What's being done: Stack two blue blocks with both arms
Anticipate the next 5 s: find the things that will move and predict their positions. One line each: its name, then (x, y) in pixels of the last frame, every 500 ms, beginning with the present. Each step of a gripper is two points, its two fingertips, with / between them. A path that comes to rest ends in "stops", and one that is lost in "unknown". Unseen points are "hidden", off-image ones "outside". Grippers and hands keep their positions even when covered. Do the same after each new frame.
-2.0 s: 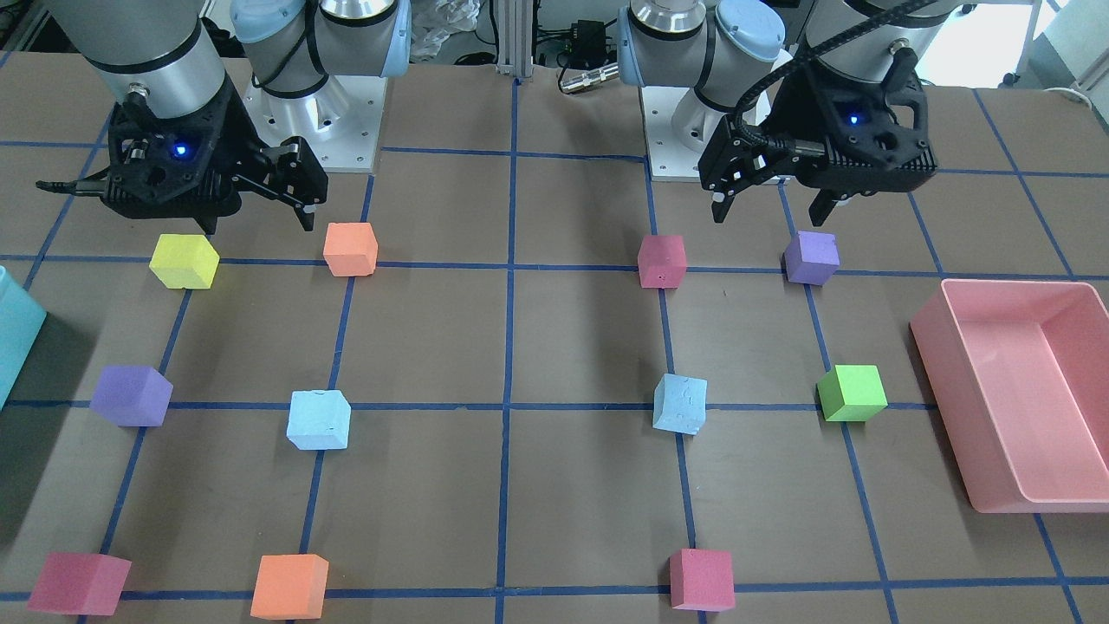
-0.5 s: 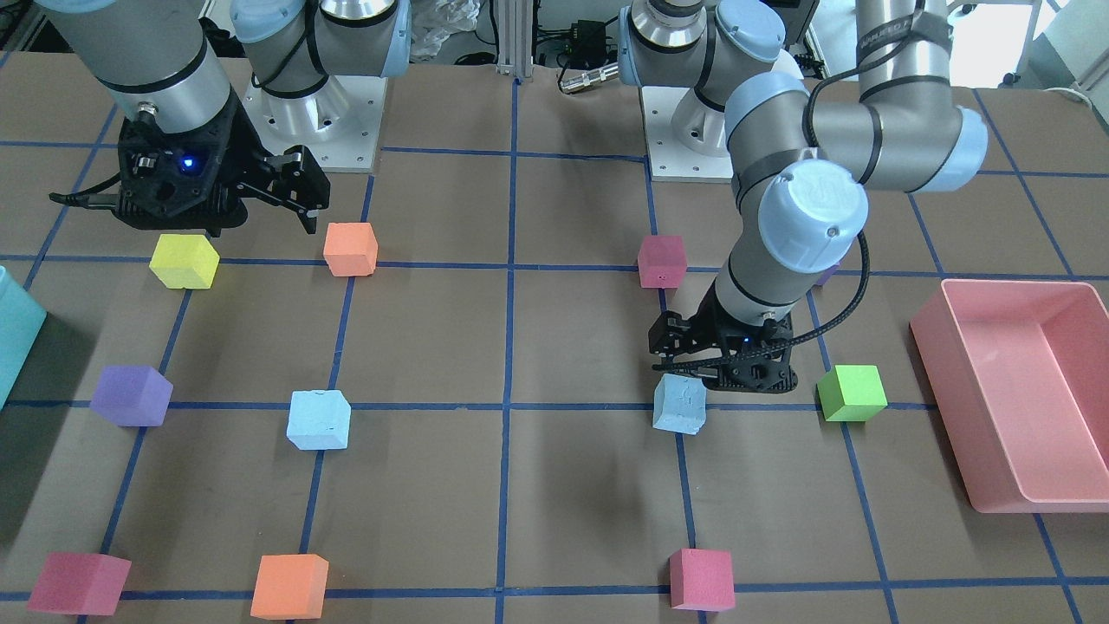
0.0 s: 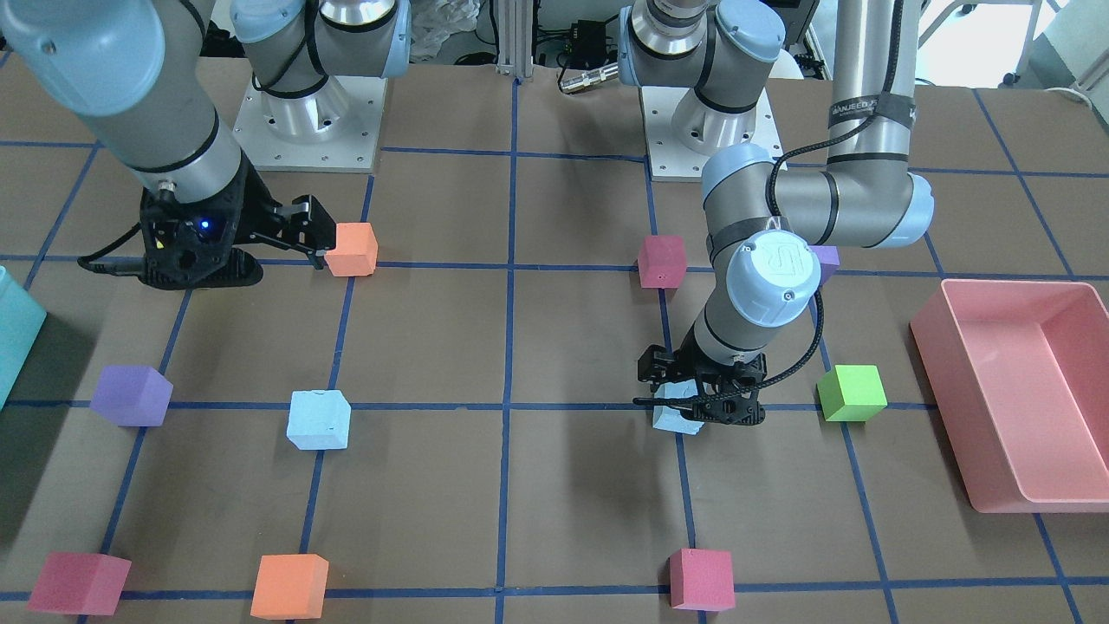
light blue block: (319, 419) (319, 419) (319, 419) (319, 419) (355, 401) (391, 382) (431, 362) (481, 338) (500, 331) (504, 334) (508, 336)
light blue block: (679, 404) (679, 404) (679, 404) (679, 404) (680, 407) (681, 410) (681, 412) (681, 411) (682, 399) (684, 382) (686, 365)
robot's left gripper: (717, 391)/(655, 387) (710, 398)/(650, 393) (707, 400)/(647, 396) (705, 403)/(648, 399) (693, 407)/(660, 405) (695, 411)/(661, 409) (697, 412)/(663, 410) (700, 411)/(666, 409) (700, 401)/(665, 399) (702, 384)/(666, 381) (703, 361)/(667, 358)
robot's right gripper: (319, 265)/(237, 270) (326, 358)/(250, 365) (342, 397)/(273, 404) (347, 406)/(280, 410) (347, 414)/(285, 417) (347, 407)/(307, 408) (466, 347)/(428, 344) (507, 320)/(472, 319) (519, 319)/(485, 319) (525, 319)/(491, 320) (533, 324)/(485, 325)

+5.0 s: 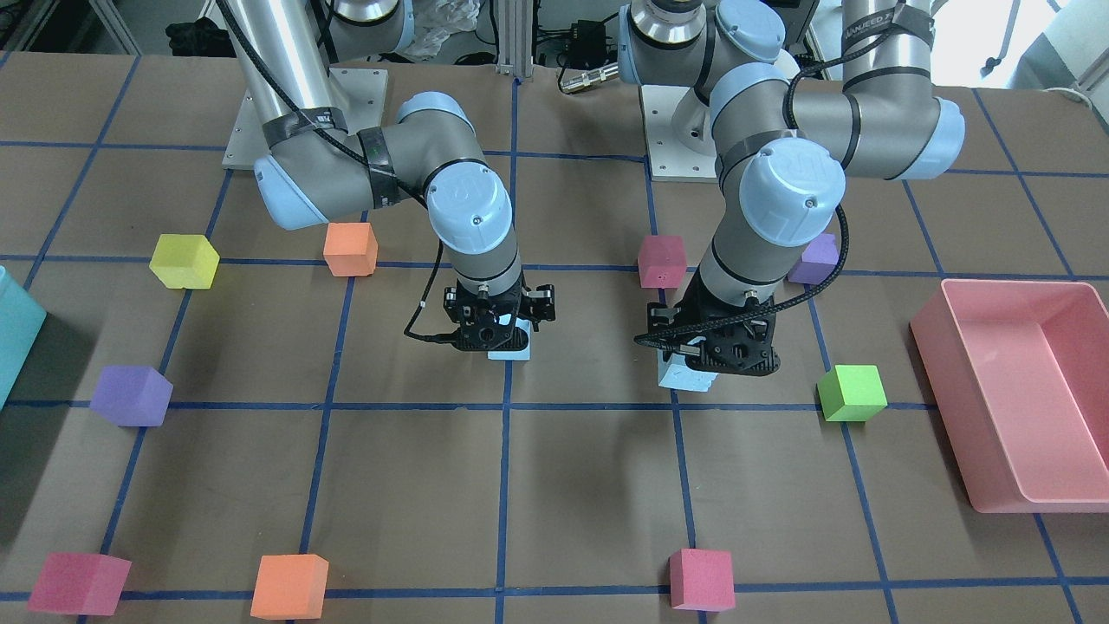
light blue block: (686, 364) (665, 346) (602, 328) (535, 310) (514, 317) (509, 312) stops
robot's left gripper: (703, 360)/(666, 357) (683, 341)/(646, 338) (618, 319)/(582, 320) (554, 306)/(519, 308) (531, 314)/(497, 315) (524, 314)/(489, 315) (540, 310)/(476, 309) (617, 303)/(545, 300) (778, 248)/(697, 243) (812, 215)/(725, 210) (822, 210)/(734, 204)
robot's right gripper: (534, 324)/(484, 325) (516, 329)/(454, 329) (424, 310)/(355, 310) (385, 279)/(312, 279) (316, 268)/(236, 264) (285, 232)/(198, 224) (288, 210)/(201, 202) (291, 207)/(204, 200) stops

